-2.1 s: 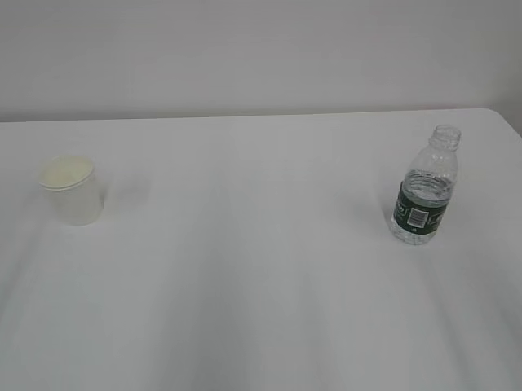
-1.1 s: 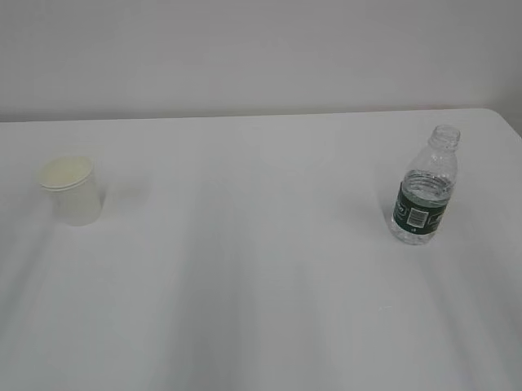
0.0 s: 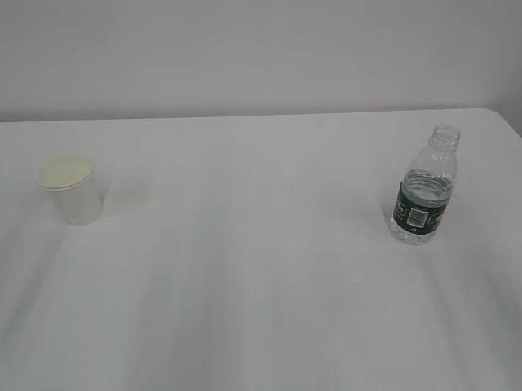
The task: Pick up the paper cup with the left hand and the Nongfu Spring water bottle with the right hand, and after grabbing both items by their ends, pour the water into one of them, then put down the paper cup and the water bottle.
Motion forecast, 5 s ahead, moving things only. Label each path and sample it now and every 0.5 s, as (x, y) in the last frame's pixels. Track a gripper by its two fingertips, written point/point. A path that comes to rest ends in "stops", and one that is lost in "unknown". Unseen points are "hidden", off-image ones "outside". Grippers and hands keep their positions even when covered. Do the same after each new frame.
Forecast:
robot's left gripper: outside outside outside outside/(8, 142) outside/(15, 142) outside/(33, 129) (44, 188)/(79, 192) (25, 199)/(62, 199) (14, 215)/(51, 213) stops
robot's right gripper: outside outside outside outside outside outside outside outside (494, 200)/outside (450, 245)/(492, 239) (426, 231)/(475, 223)

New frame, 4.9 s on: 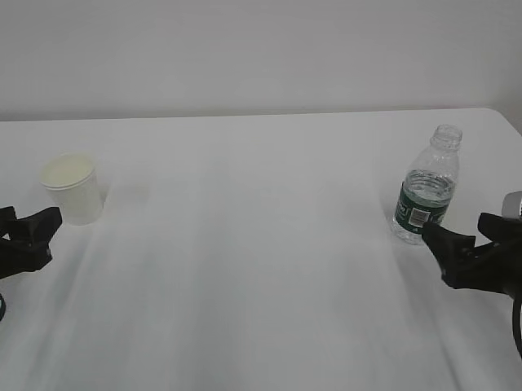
clear water bottle with green label: (427, 188) (427, 188) (427, 188) (427, 188) (427, 188) (427, 188) (427, 186) (426, 184) (422, 184) (421, 183) (431, 177)
robot's right gripper: (428, 232)/(478, 223) (416, 226)/(464, 218) (405, 220)/(451, 213) (400, 207)/(444, 200) (395, 208)/(437, 201) (393, 203)/(434, 197) (397, 202)/(430, 197) (397, 203)/(425, 198) (396, 203)/(423, 198) (393, 197)/(419, 190) (395, 194)/(422, 187)

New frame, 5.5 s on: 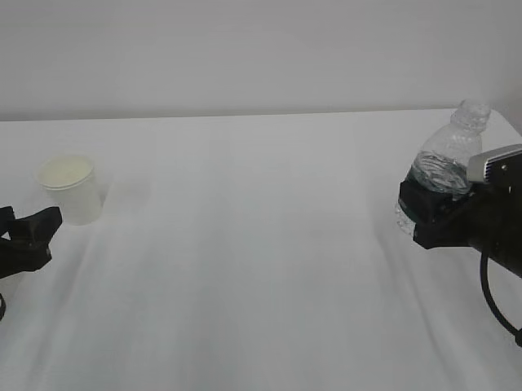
white paper cup: (73, 191) (73, 191) (73, 191) (73, 191) (73, 191) (74, 190) (79, 185) (82, 183) (83, 182) stops
clear water bottle with green label: (440, 172) (453, 166) (465, 159) (472, 155) stops
robot's left gripper: (15, 214)/(53, 213) (4, 214)/(46, 212) (18, 225)/(65, 223) (32, 223)/(78, 221) (41, 217)/(85, 215) (52, 217)/(95, 215) (61, 204)/(103, 202) (59, 196)/(101, 195) (61, 180)/(103, 180) (65, 180)/(106, 180) (69, 180)/(102, 180)
robot's right gripper: (405, 191)/(434, 182) (424, 181)/(456, 170) (429, 175)/(461, 163) stops

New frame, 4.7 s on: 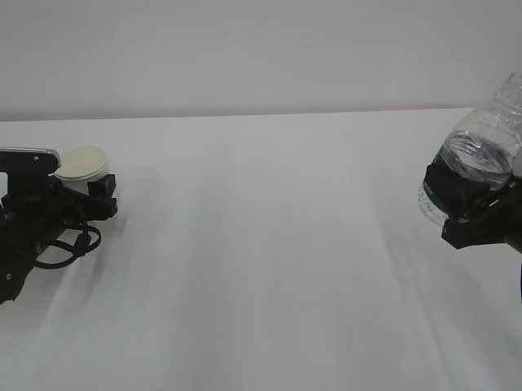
white paper cup: (86, 180) (86, 179) (99, 179) (117, 182) (142, 192) (166, 206) (187, 219) (211, 229) (243, 233) (278, 233) (299, 248)
clear water bottle with green label: (474, 154) (474, 154) (474, 154) (474, 154) (474, 154) (474, 154) (474, 154) (473, 157) (467, 167) (459, 180) (464, 183)
robot's left gripper: (66, 180)/(106, 180) (70, 179)/(101, 180) (87, 179)/(117, 182) (104, 180)/(132, 187) (135, 187)/(159, 198) (160, 200)/(180, 215) (175, 210)/(193, 227) (208, 222)/(225, 242) (235, 220)/(250, 244) (276, 217)/(287, 242) (299, 236)/(311, 261)
robot's right gripper: (432, 174)/(464, 163) (432, 174)/(464, 163) (432, 174)/(464, 163) (432, 174)/(464, 163) (432, 174)/(464, 163) (432, 174)/(464, 163) (432, 174)/(464, 163) (432, 174)/(464, 163) (423, 185)/(454, 172) (418, 203)/(448, 189) (424, 204)/(454, 194)

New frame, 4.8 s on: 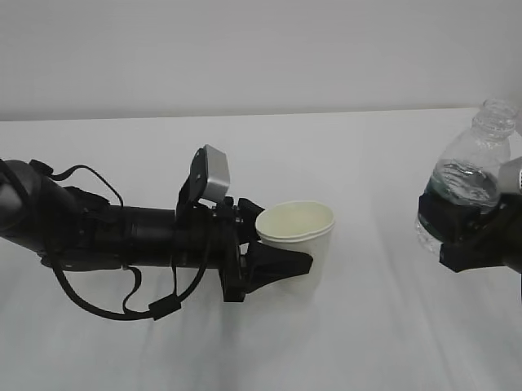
white paper cup: (296, 247) (304, 250) (307, 251) (340, 259) (345, 260) (351, 259) (355, 266) (360, 272) (363, 277) stops
clear water bottle with green label: (464, 182) (464, 185) (461, 191) (464, 187) (460, 184) (460, 186) (459, 188) (456, 191) (453, 195) (450, 199) (449, 198)
robot's left gripper: (294, 231)/(305, 256) (301, 235)/(313, 259) (302, 235)/(314, 259) (337, 239)/(349, 267) (339, 243)/(350, 274) (344, 238)/(354, 269) (353, 251)/(363, 285) (356, 254)/(366, 288) (356, 257)/(366, 292) (359, 256)/(368, 291) (361, 256)/(370, 291)
robot's right gripper: (424, 204)/(454, 192) (425, 205)/(455, 196) (423, 217)/(452, 207) (427, 215)/(457, 202) (428, 209)/(456, 191) (432, 211)/(459, 188) (437, 211)/(462, 184) (439, 213)/(460, 182) (441, 215)/(458, 181) (443, 215)/(456, 180) (443, 206)/(453, 170)

